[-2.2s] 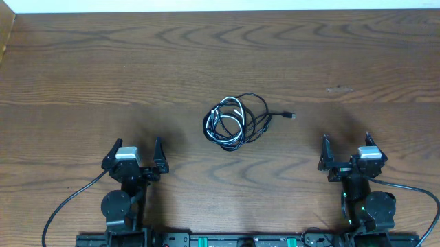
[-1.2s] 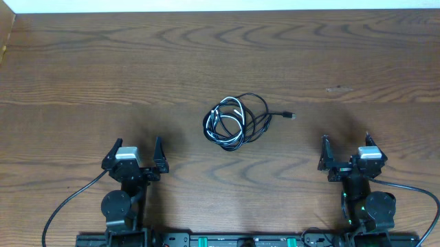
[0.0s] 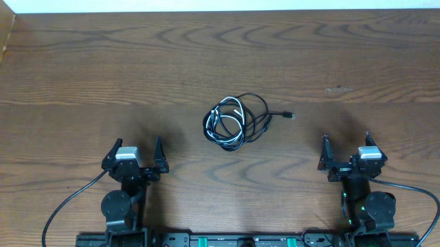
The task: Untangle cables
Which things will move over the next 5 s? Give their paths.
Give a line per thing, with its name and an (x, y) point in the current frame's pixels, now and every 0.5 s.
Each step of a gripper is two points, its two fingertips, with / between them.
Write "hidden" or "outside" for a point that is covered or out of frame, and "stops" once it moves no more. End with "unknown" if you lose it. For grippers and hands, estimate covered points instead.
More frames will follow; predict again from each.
robot's left gripper: (123, 141)/(159, 140) (123, 141)/(159, 140) (123, 142)/(159, 141) (124, 124)/(161, 125) (139, 96)/(174, 96) (171, 109)/(202, 108) (190, 116)/(216, 119) (225, 112)/(251, 112) (228, 127)/(250, 127) (234, 127)/(246, 127) (240, 126)/(246, 126)
robot's right gripper: (325, 138)/(364, 136) (325, 138)/(364, 136) (326, 137)/(364, 136) (330, 119)/(371, 117) (318, 90)/(357, 85) (293, 94)/(325, 87) (292, 98)/(319, 93) (315, 87)/(344, 89) stops

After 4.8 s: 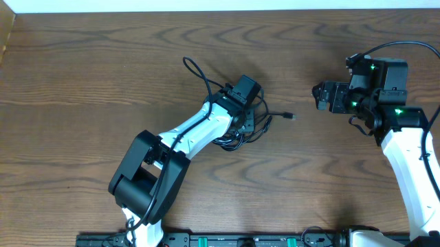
black cable: (242, 123) (249, 122) (251, 106) (246, 99) (247, 102) (256, 91) (260, 92) (260, 94) (257, 105) (274, 122) (278, 125)
white cable: (226, 123) (233, 119) (232, 95) (235, 84) (237, 85) (234, 73) (221, 83) (217, 88) (222, 97) (249, 115) (252, 115)
robot's left gripper: (237, 125)/(245, 125) (245, 126)/(247, 126) (240, 84)/(241, 84) (237, 82)/(238, 82) (240, 83)/(241, 82) (216, 78)/(217, 77) (190, 79)/(192, 79) (181, 81)/(182, 80) (184, 88)/(186, 87) (181, 90)/(192, 88) (215, 91)/(226, 90)
robot's right gripper: (314, 89)/(345, 91) (314, 89)/(344, 91) (297, 80)/(322, 79) (281, 75)/(300, 76) (255, 83)/(268, 86) (290, 85)/(290, 85) (326, 83)/(326, 83) (342, 85)/(342, 85) (328, 89)/(328, 89) (327, 90)/(327, 90) (316, 87)/(340, 92)

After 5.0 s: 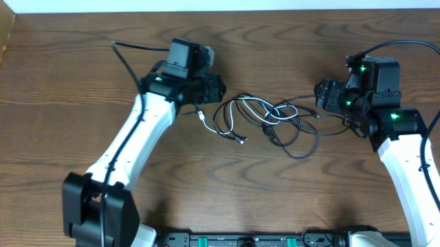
black cable: (278, 125) (278, 125) (278, 125) (281, 125) (280, 127) (277, 128) (275, 128) (273, 128) (272, 128) (270, 128) (265, 128)
white cable: (252, 115) (252, 115) (253, 115) (256, 113) (256, 111) (255, 109) (254, 106) (254, 104) (253, 103) (252, 103) (248, 106)
robot's left gripper: (215, 91)/(226, 90) (230, 111)/(241, 108) (235, 117)/(245, 113) (240, 115)/(246, 112) (239, 103)/(240, 102) (244, 91)/(245, 91) (248, 89)/(249, 89) (248, 79)/(249, 79) (252, 79)/(253, 79) (236, 79)/(237, 79) (214, 84)/(215, 84)
robot's right gripper: (316, 87)/(340, 92) (317, 87)/(341, 93) (317, 88)/(341, 93) (317, 88)/(341, 93) (317, 88)/(341, 93) (305, 85)/(327, 88) (292, 86)/(314, 87) (269, 82)/(284, 80) (247, 90)/(259, 87) (257, 84)/(257, 84) (289, 73)/(289, 73)

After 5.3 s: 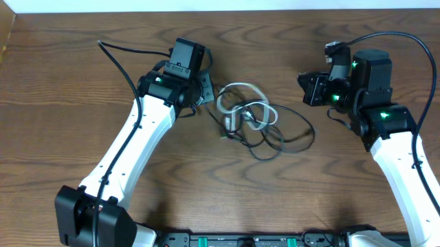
black cable: (262, 128) (256, 127) (252, 126) (252, 126) (252, 126) (245, 125) (243, 125) stops
white cable: (245, 107) (241, 110) (238, 112) (238, 112) (238, 112) (238, 108) (239, 106) (239, 106) (235, 107) stops
robot's left gripper: (201, 91)/(203, 91) (197, 94)/(198, 94) (197, 93)/(198, 93) (197, 93)/(199, 93) (197, 93)/(199, 93) (200, 91)/(207, 90) (215, 96)/(229, 95) (222, 108)/(239, 112) (225, 91)/(226, 91) (218, 48)/(220, 48) (213, 55)/(215, 55)
robot's right gripper: (299, 78)/(299, 78) (299, 76)/(299, 76) (293, 78)/(293, 78) (291, 79)/(292, 79) (291, 79)/(292, 79) (292, 81)/(293, 81) (294, 82)/(296, 82) (293, 84)/(298, 84) (294, 84)/(299, 84) (292, 82)/(297, 82) (249, 84)/(257, 82)

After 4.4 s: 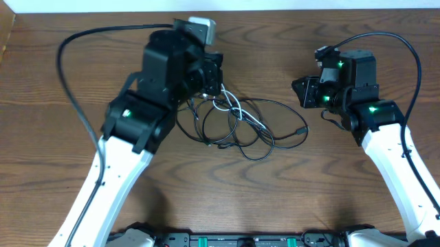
black cable: (241, 126) (241, 126) (240, 126) (240, 126) (239, 126) (251, 106) (268, 87) (271, 115) (271, 115) (272, 107) (273, 100)
white cable: (232, 107) (233, 108) (234, 109) (233, 109) (232, 109) (242, 87) (256, 67) (256, 105) (256, 105) (262, 98) (267, 91)
robot's left gripper: (219, 53)/(221, 53) (215, 48)/(217, 48) (207, 87)/(209, 87) (196, 97)/(198, 97) (197, 97)/(198, 97) (196, 96)/(197, 96) (195, 96)/(197, 96) (195, 96)/(197, 96) (195, 97)/(196, 96) (197, 98)/(198, 98) (199, 100)/(200, 100)
robot's right gripper: (293, 83)/(298, 83) (257, 80)/(265, 78) (230, 99)/(236, 97) (233, 97)/(240, 96) (234, 108)/(238, 108) (251, 72)/(251, 72) (271, 54)/(271, 54) (259, 72)/(261, 72) (242, 97)/(253, 93) (243, 79)/(243, 79) (285, 4)/(285, 4)

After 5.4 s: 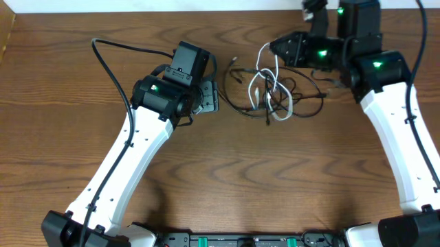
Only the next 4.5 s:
black cable: (274, 93) (270, 94) (268, 94) (269, 95) (271, 101) (272, 109) (263, 109) (249, 106) (245, 111) (242, 116)
white cable: (271, 86) (270, 84) (269, 84) (269, 85) (265, 93) (254, 108) (235, 115) (220, 115) (219, 120) (218, 126)
robot's left gripper: (187, 97)/(213, 96) (217, 85)/(247, 90) (211, 70)/(238, 66) (216, 81)/(239, 63) (224, 87)/(226, 85) (220, 93)/(221, 92) (215, 73)/(216, 73) (209, 50)/(210, 50) (199, 69)/(200, 69) (198, 70)/(200, 69)
robot's right gripper: (271, 46)/(271, 46) (270, 54)/(270, 54) (270, 56)/(270, 56) (271, 62)/(271, 62) (269, 55)/(269, 55) outside (313, 21)/(318, 21) (266, 55)/(278, 49) (233, 94)/(241, 86) (222, 123)/(223, 113)

